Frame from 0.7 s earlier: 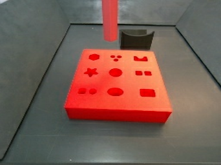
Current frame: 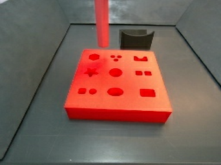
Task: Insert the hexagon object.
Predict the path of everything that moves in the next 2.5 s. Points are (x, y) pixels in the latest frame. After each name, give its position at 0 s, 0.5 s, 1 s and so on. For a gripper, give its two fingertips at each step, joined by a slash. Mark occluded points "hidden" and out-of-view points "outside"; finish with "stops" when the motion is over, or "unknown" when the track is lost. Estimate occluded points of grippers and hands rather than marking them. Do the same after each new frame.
red hexagonal peg: (102, 16) (98, 21) (95, 27) (92, 30) (89, 31) (89, 33)
robot gripper: outside outside (85, 13)/(101, 13) (83, 17)/(98, 17) (79, 19)/(94, 19) (79, 23)/(94, 22)

